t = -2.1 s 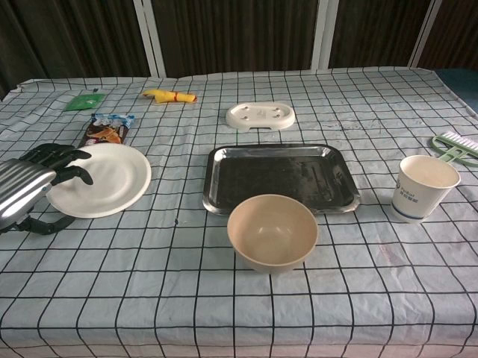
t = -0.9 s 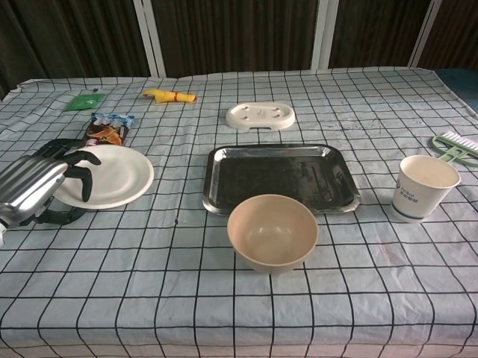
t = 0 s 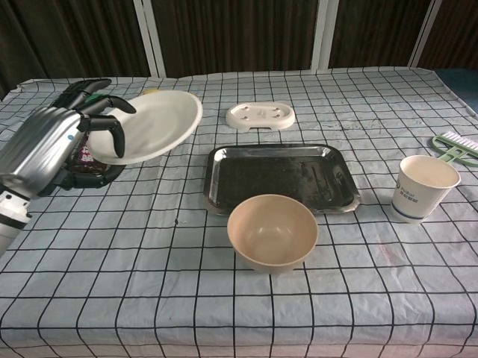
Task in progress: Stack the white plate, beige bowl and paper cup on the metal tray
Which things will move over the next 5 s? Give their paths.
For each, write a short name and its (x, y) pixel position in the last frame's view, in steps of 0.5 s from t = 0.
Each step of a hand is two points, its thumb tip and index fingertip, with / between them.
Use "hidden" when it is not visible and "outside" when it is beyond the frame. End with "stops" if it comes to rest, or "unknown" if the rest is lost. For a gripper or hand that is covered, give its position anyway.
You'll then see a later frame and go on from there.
white paper plate: (145, 128) (234, 139) (255, 152) (259, 161) (258, 169) (255, 174) stops
beige bowl: (273, 233) (273, 233) (273, 233) (273, 233) (273, 233) (273, 233) (273, 233) (273, 233) (271, 233) (275, 229) (289, 220)
left robot hand: (125, 162)/(120, 157) (211, 172)/(211, 163) (237, 179)/(235, 173) (247, 182)/(261, 151) (248, 195)/(277, 135) (243, 211)/(276, 137) (219, 195)/(249, 120) (105, 194)/(127, 118) (27, 210)/(44, 132) (4, 213)/(17, 134) (0, 209)/(10, 130)
right robot hand: outside outside outside outside outside outside outside outside (394, 267)/(347, 211) (313, 275)/(296, 247) (301, 259)/(302, 245)

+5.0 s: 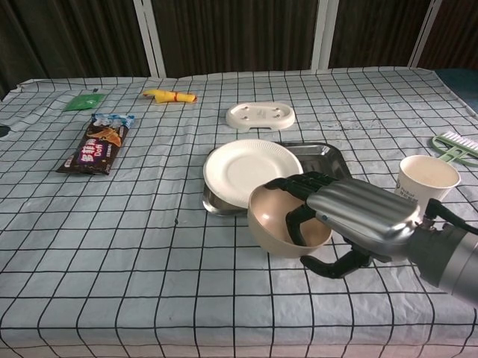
beige bowl: (289, 220) (297, 162) (273, 142) (261, 151) (259, 155) stops
white paper cup: (423, 189) (423, 189) (423, 189) (423, 189) (423, 189) (423, 189) (423, 188) (418, 183) (377, 136) (286, 117) (252, 137)
right robot hand: (301, 259)/(302, 245) (302, 198)/(306, 181) (273, 169)/(276, 157) (269, 175)/(261, 156) (331, 179)/(306, 147) (429, 191)/(398, 153) (447, 207)/(429, 183) (434, 186)/(430, 174) (393, 135)/(390, 122) (296, 117)/(294, 103) (259, 140)/(255, 127)

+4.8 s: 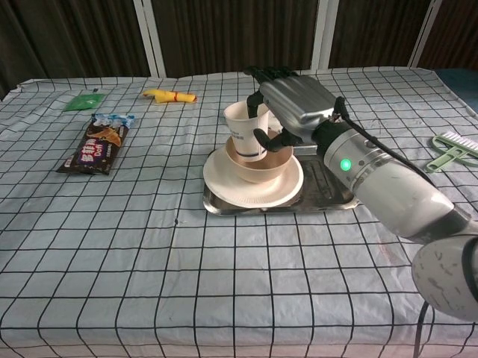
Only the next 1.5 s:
white paper cup: (248, 131) (258, 147) stops
right robot hand: (255, 131)/(252, 118) (265, 154)/(258, 141) (291, 158)/(271, 107) outside

